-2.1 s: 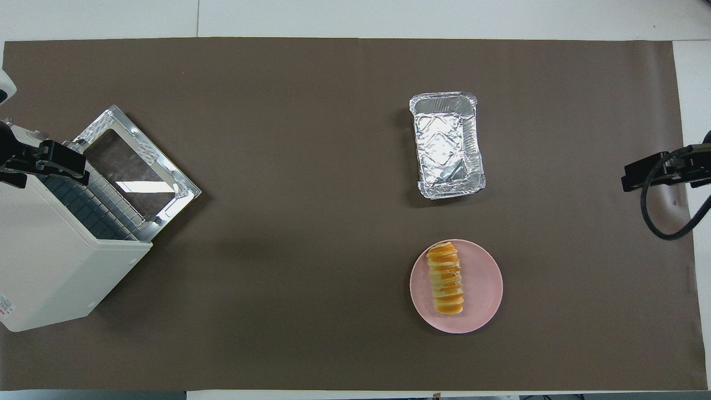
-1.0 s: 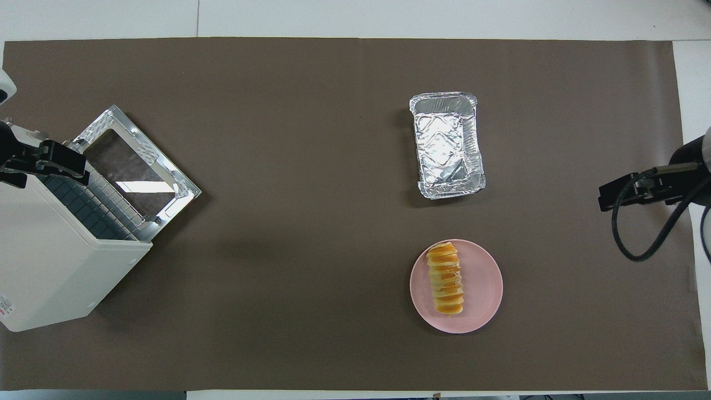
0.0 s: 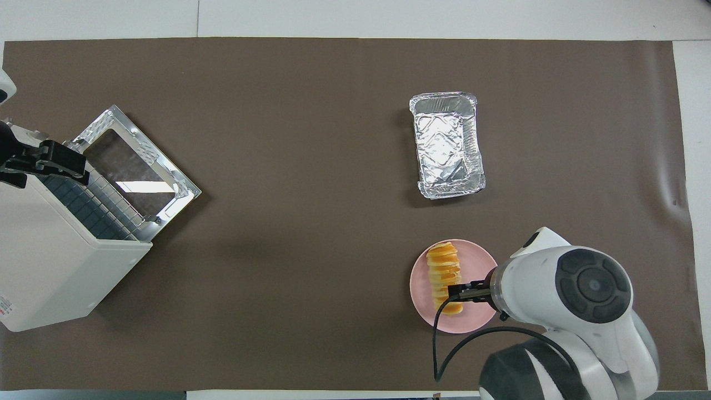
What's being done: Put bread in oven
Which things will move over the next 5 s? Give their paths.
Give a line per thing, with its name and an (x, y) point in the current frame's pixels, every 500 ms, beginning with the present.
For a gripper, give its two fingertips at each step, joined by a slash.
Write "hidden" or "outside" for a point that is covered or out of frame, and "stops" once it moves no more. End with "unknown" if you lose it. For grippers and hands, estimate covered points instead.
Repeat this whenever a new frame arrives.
golden ridged bread loaf: (446, 278) (446, 278) (446, 278) (444, 275) (448, 260) (464, 210) (467, 160) (453, 144) (449, 141) (430, 147) (430, 147)
robot's right gripper: (512, 287)/(465, 291) (476, 279)/(435, 282) (466, 277)/(428, 280) (451, 277)/(438, 278) (445, 265)/(441, 265) (475, 207)/(470, 207) (470, 158)/(466, 158) (457, 144)/(453, 144) (453, 140)/(450, 140) (464, 140)/(437, 144) (485, 131)/(445, 136)

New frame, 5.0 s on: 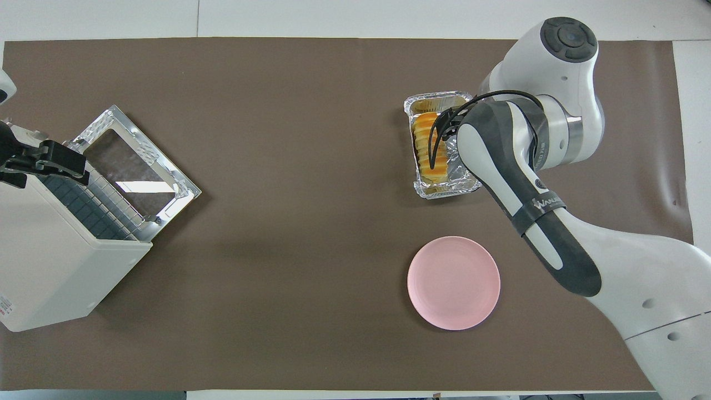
golden ridged bread loaf: (430, 147) (430, 147) (430, 147) (435, 146) (423, 139) (385, 141) (340, 160) (295, 180) (279, 187) stops
aluminium foil tray: (442, 146) (442, 146) (442, 146) (446, 145) (432, 137) (393, 138) (347, 159) (300, 179) (283, 187) stops
robot's left gripper: (82, 178)/(22, 181) (82, 178)/(22, 181) (81, 178)/(22, 181) (81, 178)/(22, 181) (81, 178)/(22, 181) (81, 178)/(22, 181) (81, 178)/(22, 181) (81, 178)/(22, 181) (83, 175)/(23, 179) (170, 156)/(115, 159) (287, 151)/(242, 153)
robot's right gripper: (486, 131)/(446, 136) (499, 132)/(460, 137) (480, 144)/(463, 146) (472, 143)/(471, 143) (464, 131)/(463, 131) (357, 152)/(356, 152) (312, 179)/(311, 179) (315, 190)/(314, 190) (329, 187)/(302, 181) (430, 127)/(383, 112) (595, 128)/(542, 126)

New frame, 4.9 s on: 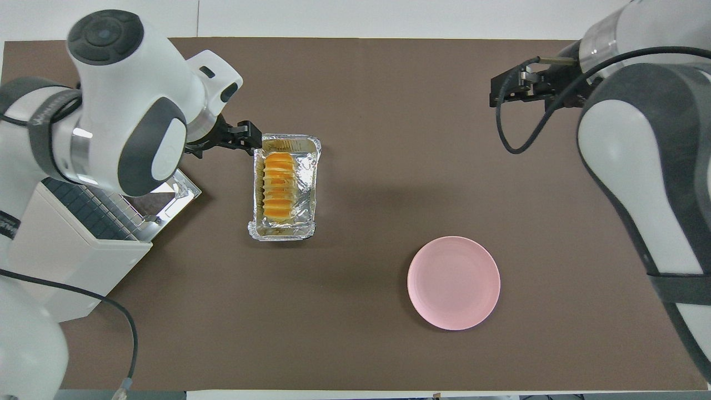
golden ridged bread loaf: (279, 187) (279, 187) (279, 187) (279, 187) (277, 186) (258, 184) (211, 165) (143, 169) (109, 178) (83, 180) (68, 189)
aluminium foil tray: (283, 187) (283, 187) (283, 187) (283, 187) (281, 187) (262, 185) (215, 167) (142, 172) (107, 179) (84, 180) (70, 184)
robot's left gripper: (273, 148)/(227, 150) (308, 168)/(267, 169) (324, 186)/(284, 187) (326, 190)/(287, 193) (313, 195)/(302, 196) (300, 198)/(299, 198) (247, 156)/(247, 156) (173, 151)/(173, 152) (144, 160)/(143, 160) (121, 159)/(120, 159) (103, 170)/(102, 171)
robot's right gripper: (574, 116)/(523, 113) (660, 157)/(604, 160) (682, 185)/(622, 189) (693, 187)/(632, 192) (690, 185)/(629, 191) (689, 185)/(628, 190) (684, 184)/(624, 191) stops

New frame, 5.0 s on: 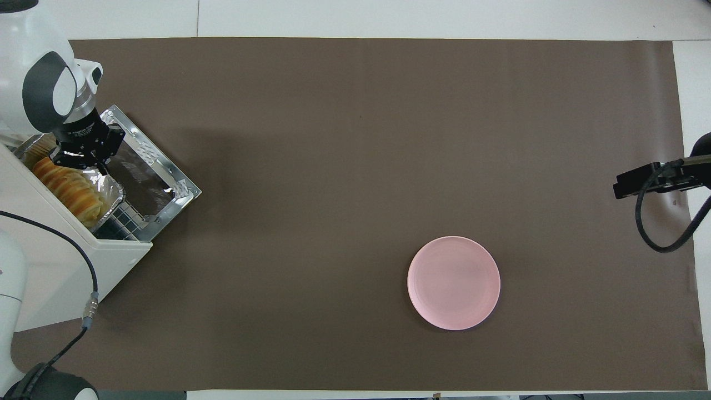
robot's left gripper: (103, 171)/(102, 171) (97, 179)/(97, 180) (92, 183)/(91, 184) (100, 175)/(81, 184) (107, 150)/(61, 171) (87, 127)/(35, 147) (76, 132)/(18, 150) (74, 171)/(14, 181) (65, 187)/(5, 196) (76, 210)/(17, 217) (77, 199)/(18, 206)

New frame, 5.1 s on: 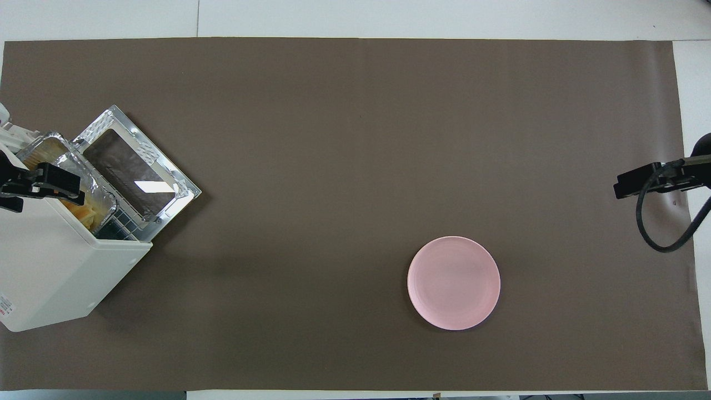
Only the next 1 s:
robot's left gripper: (77, 196)/(19, 203) (76, 188)/(16, 194) (88, 182)/(27, 185)

